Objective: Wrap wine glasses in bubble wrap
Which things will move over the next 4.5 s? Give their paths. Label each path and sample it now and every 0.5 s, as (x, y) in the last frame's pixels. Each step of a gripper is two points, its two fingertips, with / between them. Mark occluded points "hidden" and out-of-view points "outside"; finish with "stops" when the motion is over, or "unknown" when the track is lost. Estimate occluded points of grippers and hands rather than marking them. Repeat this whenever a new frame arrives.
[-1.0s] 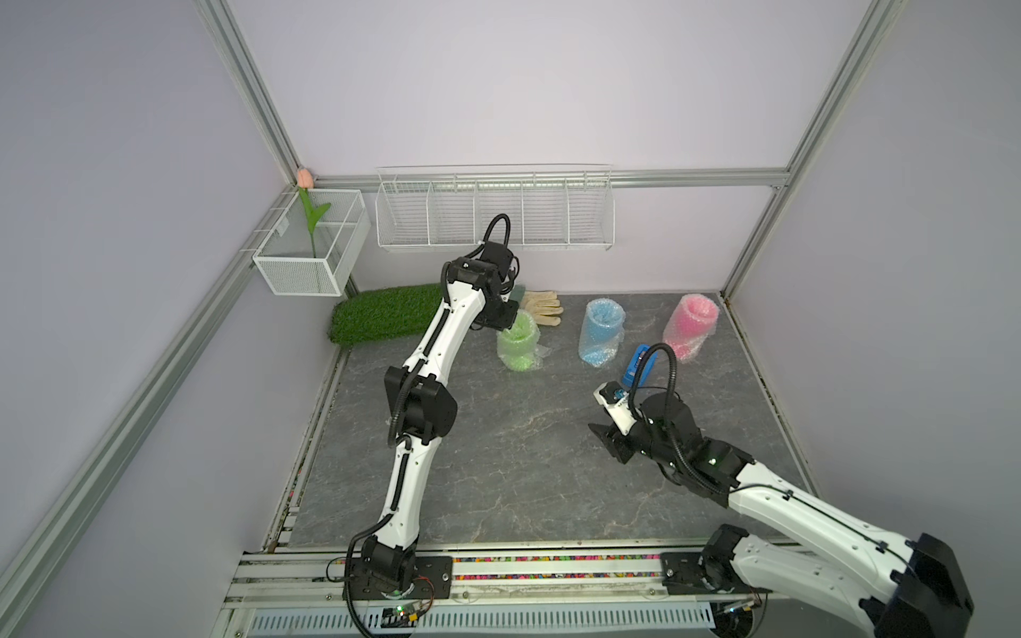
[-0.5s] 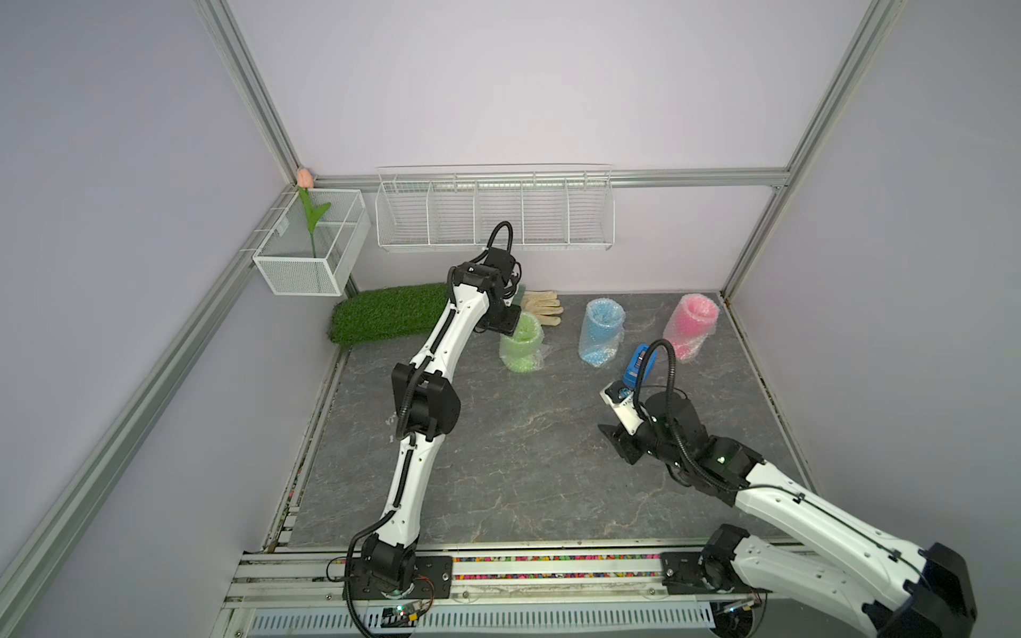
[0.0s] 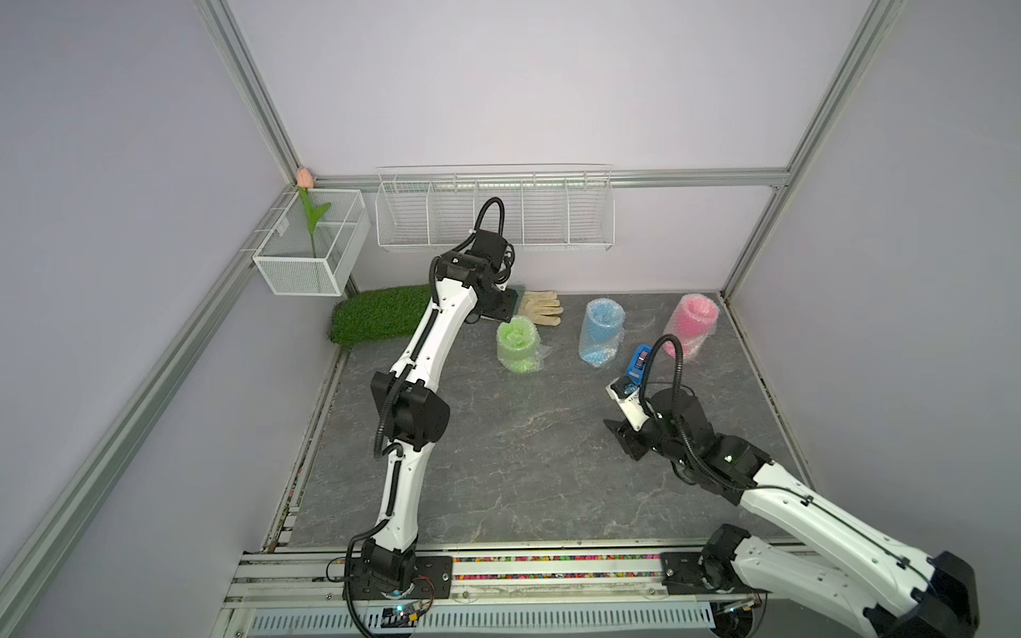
robot's left gripper: (494, 310)/(514, 316) (502, 334)/(503, 334) (491, 337)/(492, 338) (495, 342)/(496, 342) (494, 330)/(506, 334) (490, 317)/(506, 321) (485, 317)/(506, 322) (417, 340)/(459, 343) (383, 396)/(423, 390) (386, 383)/(424, 376)
robot's right gripper: (606, 421)/(623, 407) (607, 421)/(624, 406) (601, 421)/(617, 405) (600, 422)/(615, 406) (599, 421)/(614, 405) (599, 420)/(614, 404) (602, 417)/(618, 401) (658, 382)/(694, 378) stops

